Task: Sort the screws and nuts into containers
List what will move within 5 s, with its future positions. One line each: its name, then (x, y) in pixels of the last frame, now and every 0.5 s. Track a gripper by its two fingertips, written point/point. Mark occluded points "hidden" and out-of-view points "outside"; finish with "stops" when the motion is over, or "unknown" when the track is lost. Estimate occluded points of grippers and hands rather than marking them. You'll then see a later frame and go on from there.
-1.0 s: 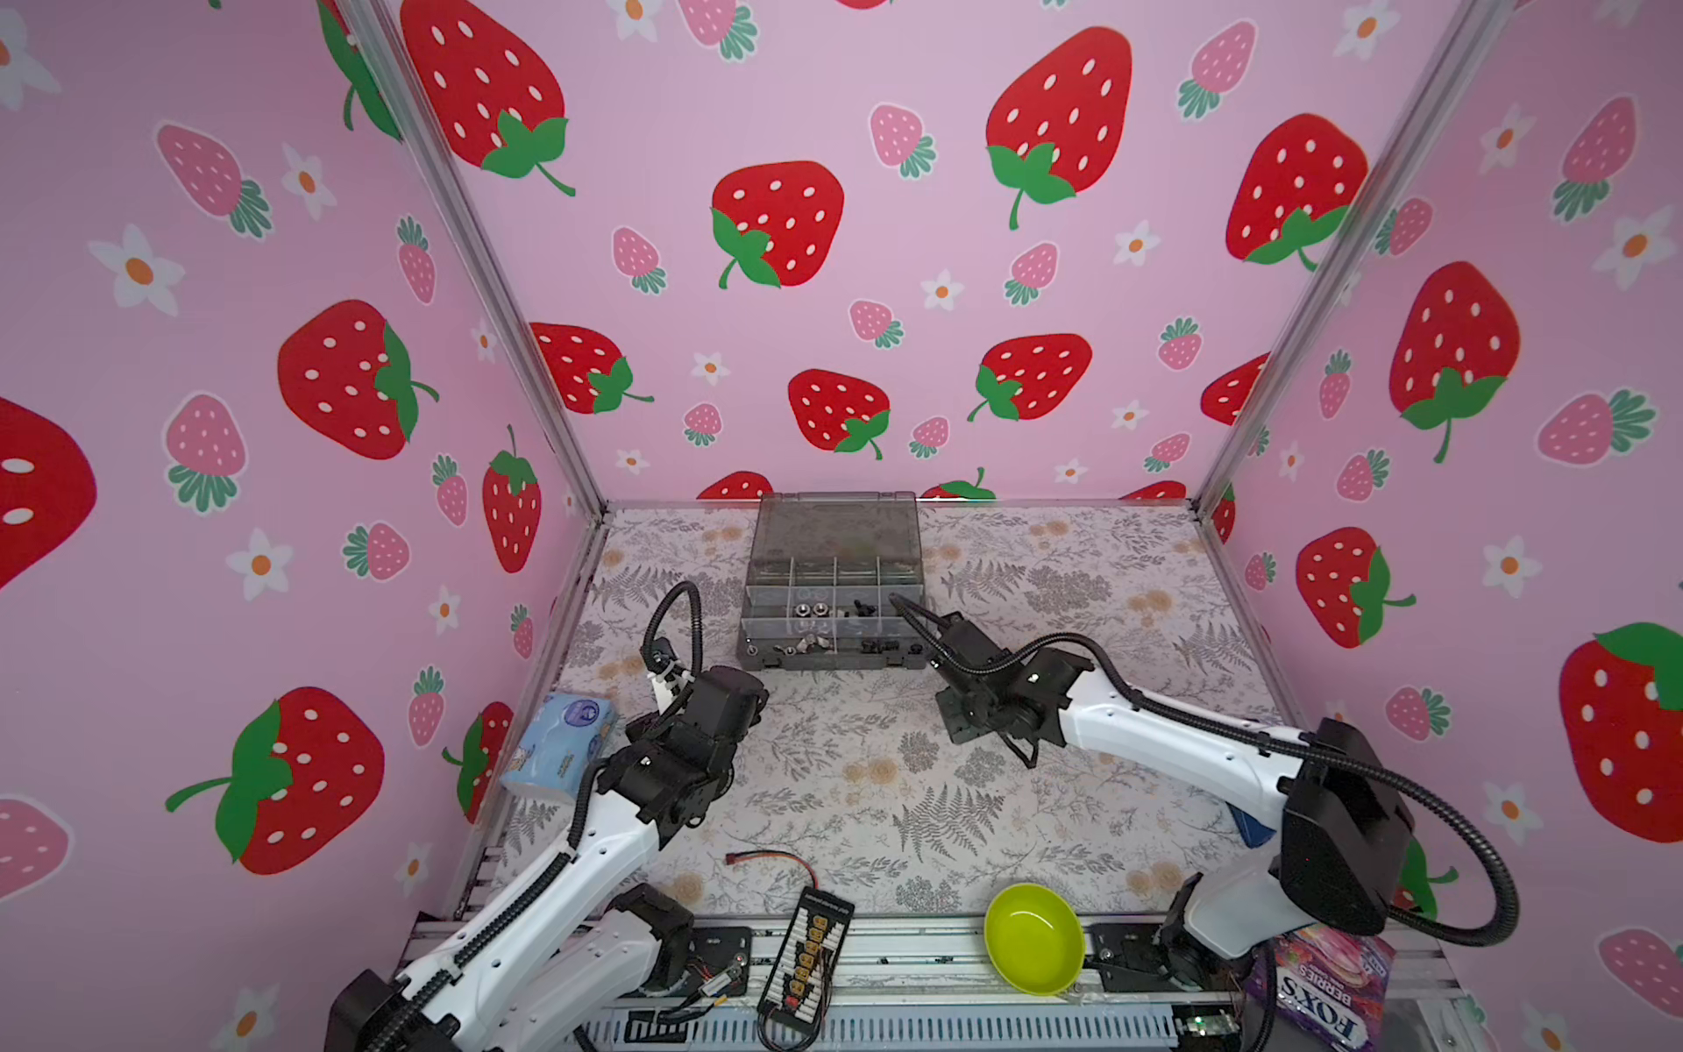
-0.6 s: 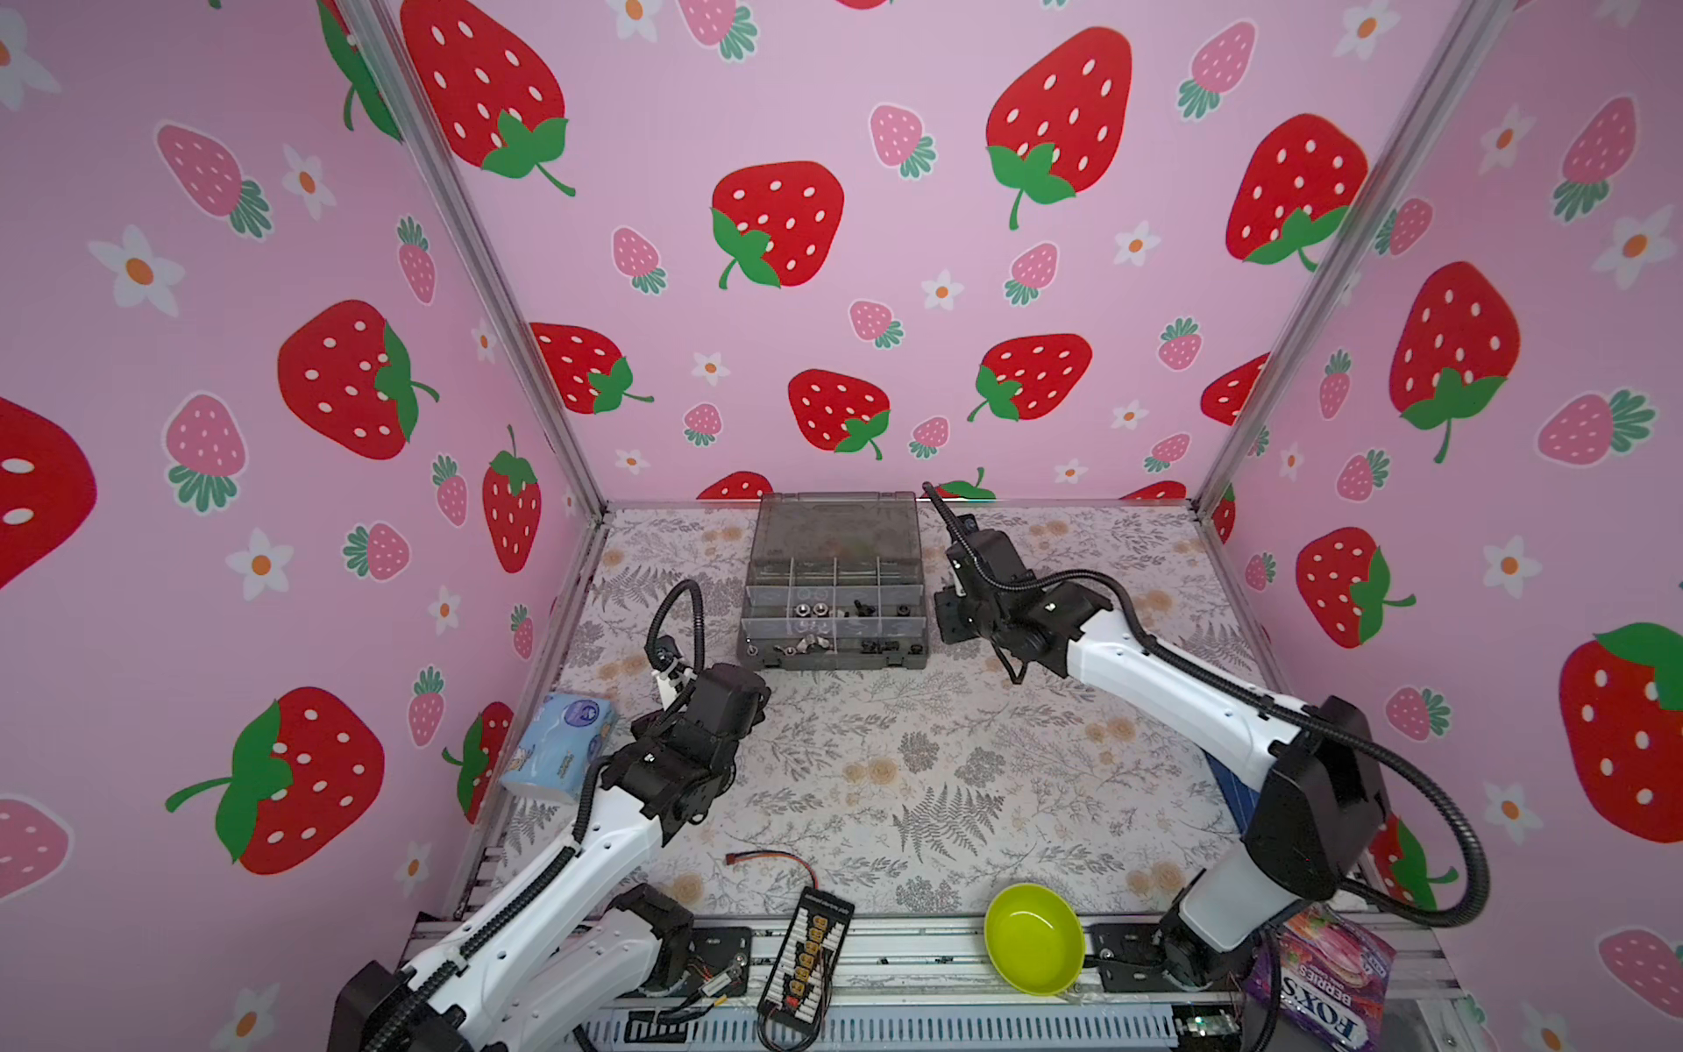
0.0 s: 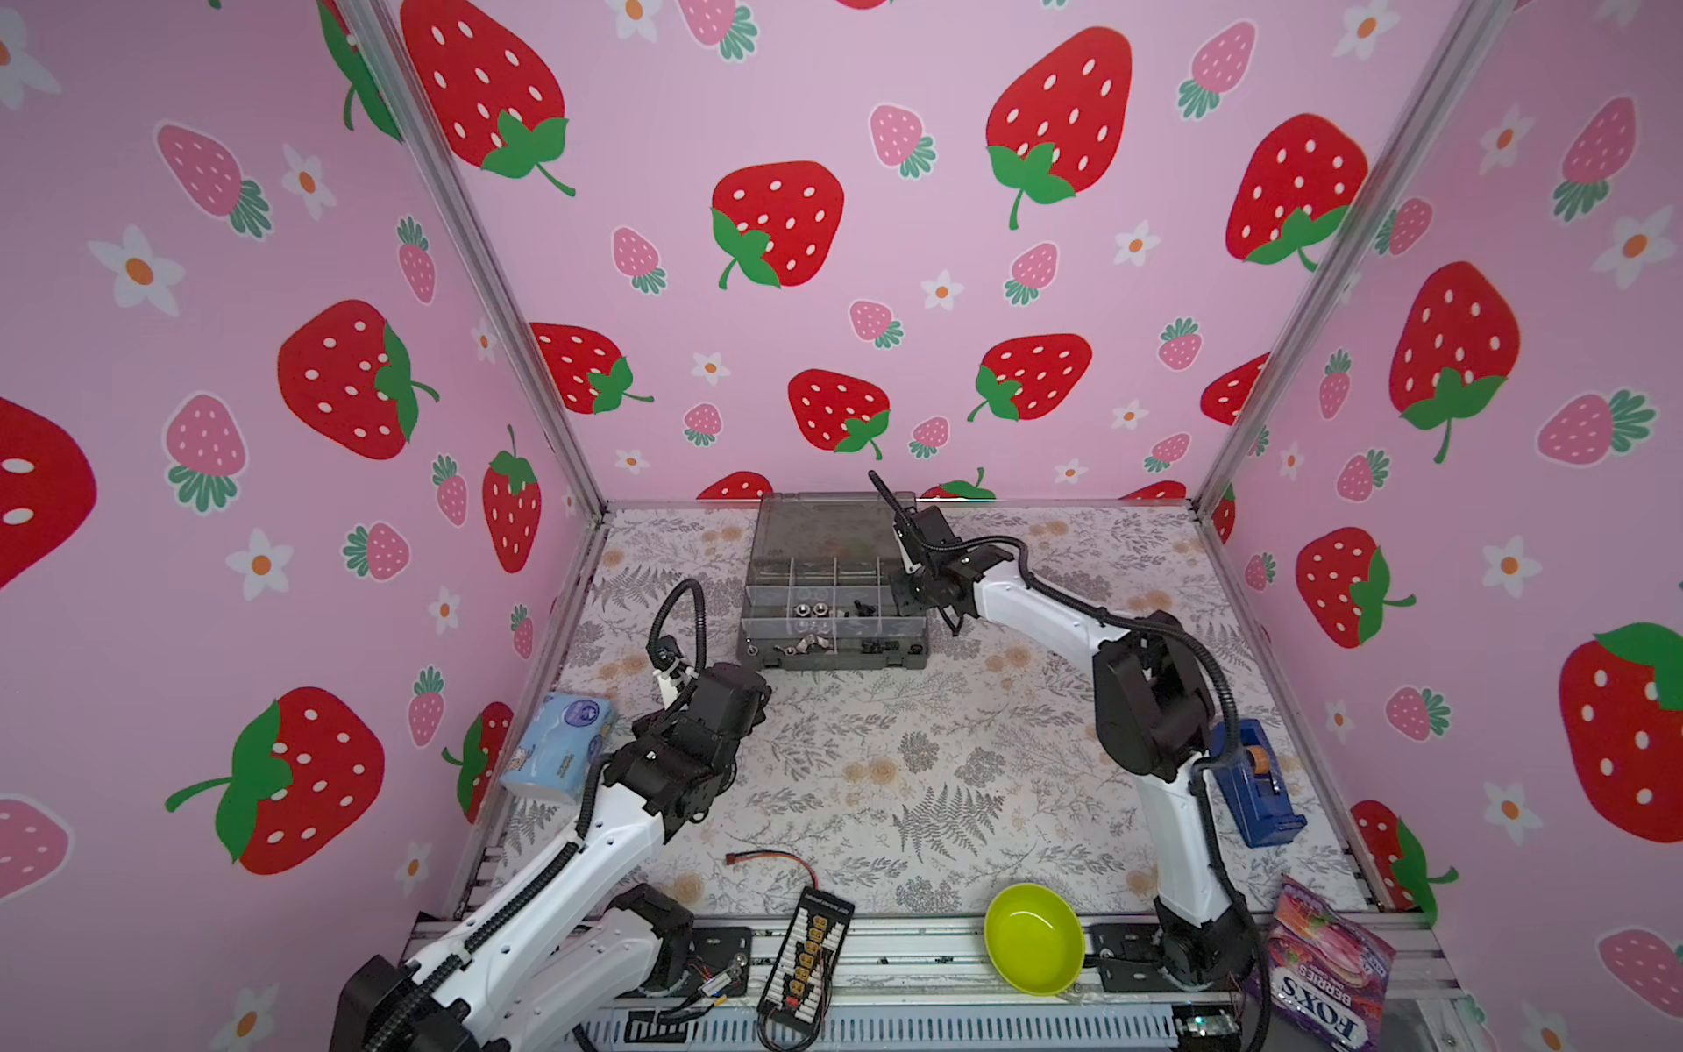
robot's left gripper: (663, 714)/(729, 682) (662, 714)/(728, 682) (661, 713)/(727, 681) (656, 711)/(722, 677) (649, 709)/(715, 675) (622, 701)/(690, 665) (579, 693)/(646, 656) (618, 679)/(686, 664) (653, 661)/(718, 655) (677, 649)/(737, 648) (670, 644)/(730, 640)
robot's right gripper: (903, 585)/(913, 581) (893, 597)/(903, 593) (883, 595)/(908, 588) (892, 595)/(938, 583) (957, 610)/(1018, 602) (1082, 628)/(1148, 641) (1143, 630)/(1214, 649) (1157, 657)/(1232, 675) (1159, 653)/(1234, 671) (1159, 653)/(1234, 672) (1137, 658)/(1207, 671)

